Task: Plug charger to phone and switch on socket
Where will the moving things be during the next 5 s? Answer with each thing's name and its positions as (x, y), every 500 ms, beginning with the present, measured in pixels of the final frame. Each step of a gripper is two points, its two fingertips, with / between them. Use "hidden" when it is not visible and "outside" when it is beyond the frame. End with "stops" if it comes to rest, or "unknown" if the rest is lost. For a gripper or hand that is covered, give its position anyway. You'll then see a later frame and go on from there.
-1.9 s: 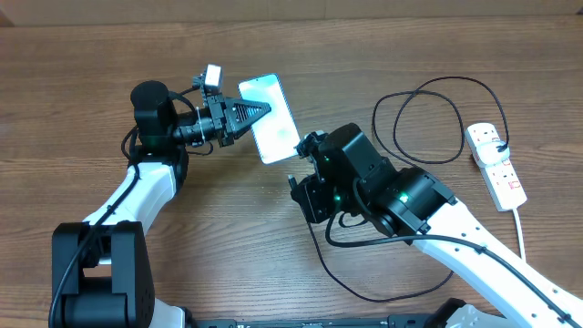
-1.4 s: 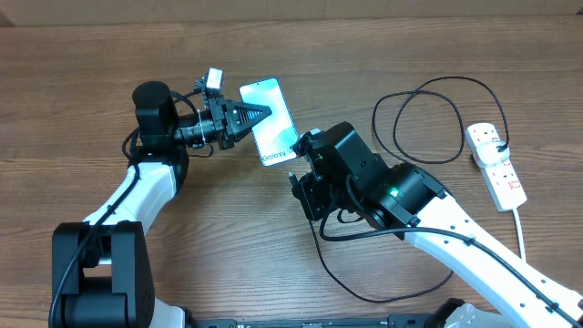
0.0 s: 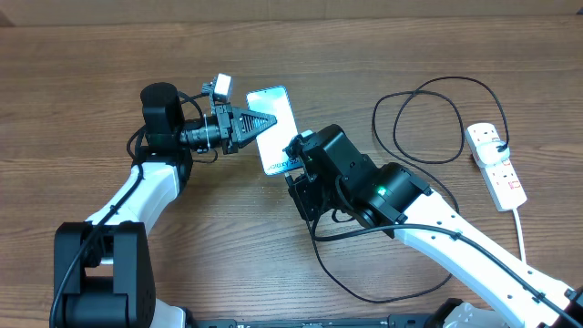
robot's left gripper: (273, 121)/(273, 121) (273, 122)/(273, 121) (273, 122)/(273, 122) (272, 121)/(272, 121) (272, 116)/(272, 116) (278, 118)/(278, 118) (277, 117)/(277, 117) (276, 118)/(276, 117) (287, 118)/(288, 118) (289, 131)/(290, 131) (290, 133)/(290, 133)
robot's right gripper: (295, 191)/(295, 191) (295, 191)/(295, 191) (294, 190)/(294, 190) (291, 186)/(291, 186) (282, 185)/(289, 182) (285, 198)/(303, 187) (287, 192)/(297, 186) (290, 186)/(290, 186) stops

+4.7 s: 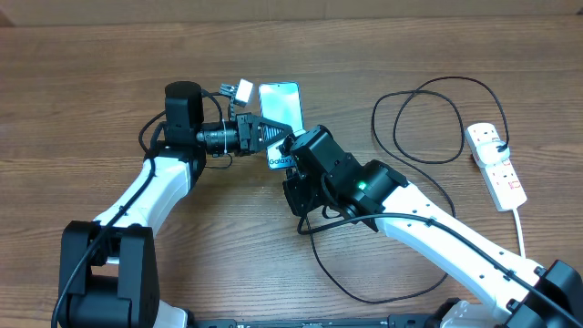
Galaxy smartphone: (282, 125) (281, 124) (277, 139) (272, 167) (276, 181) stops
black charger cable: (408, 176) (408, 176) (406, 179) (403, 184) stops
robot's left gripper: (290, 132)/(290, 132) (290, 133)/(290, 133) (291, 144)/(291, 144) (276, 180)/(276, 180) (281, 189)/(281, 189) (277, 193)/(285, 191) (270, 192)/(290, 185) (268, 192)/(290, 184) (268, 193)/(293, 185) (260, 192)/(289, 183) (249, 183)/(284, 174)
robot's right gripper: (290, 186)/(290, 186) (291, 184)/(291, 184) (287, 185)/(314, 175) (309, 207)/(354, 187) (324, 200)/(373, 189) (342, 188)/(393, 191) stops

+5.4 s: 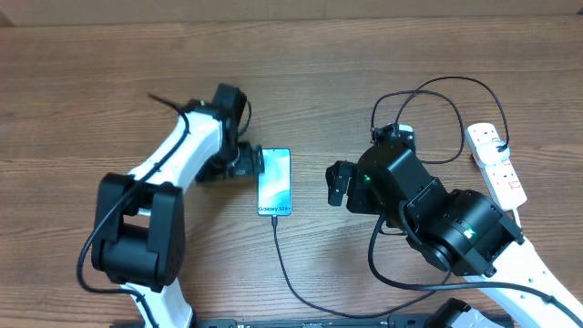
robot's left gripper: (214, 171)/(255, 165) (141, 139)/(202, 129) (61, 204)/(132, 181) stops
robot's right gripper: (332, 173)/(383, 180) (357, 183)/(402, 209) (433, 202)/(466, 248) (503, 186)/(508, 203) (523, 179)/(523, 179) (526, 159)/(526, 159) (518, 163)/(518, 163) (517, 158)/(517, 158) (509, 163)/(509, 163) stops

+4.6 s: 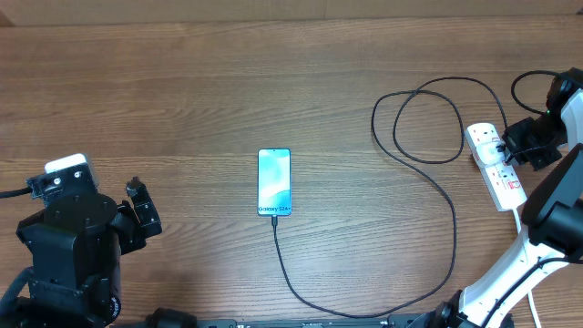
robot's left gripper: (62, 207)/(133, 184) (62, 207)/(133, 184) (62, 207)/(133, 184) (55, 216)/(126, 192) (17, 272)/(91, 241) outside/(59, 304) outside/(80, 321) stops
robot's right gripper: (509, 163)/(509, 163) (506, 167)/(506, 167) (551, 147)/(551, 147) outside outside outside outside outside outside outside (576, 306)/outside

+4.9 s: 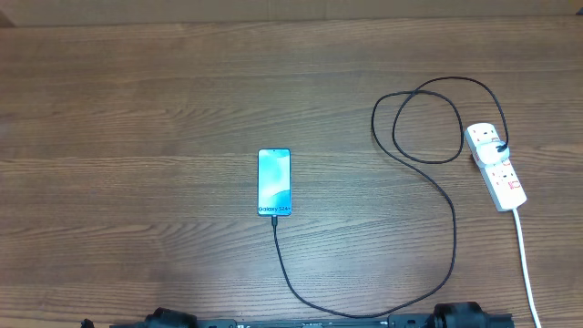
robot's left gripper: outside/(83, 324) outside/(83, 324) outside/(83, 324) outside/(83, 324) outside/(83, 324) outside/(83, 324) outside/(83, 324) outside/(83, 324) outside/(110, 318) (68, 294)/(123, 265) (138, 201)/(186, 192)
robot's right gripper: outside (473, 174)/(517, 184) (478, 176)/(495, 200) (481, 176)/(496, 201) (475, 175)/(503, 198) (448, 177)/(492, 189) stops

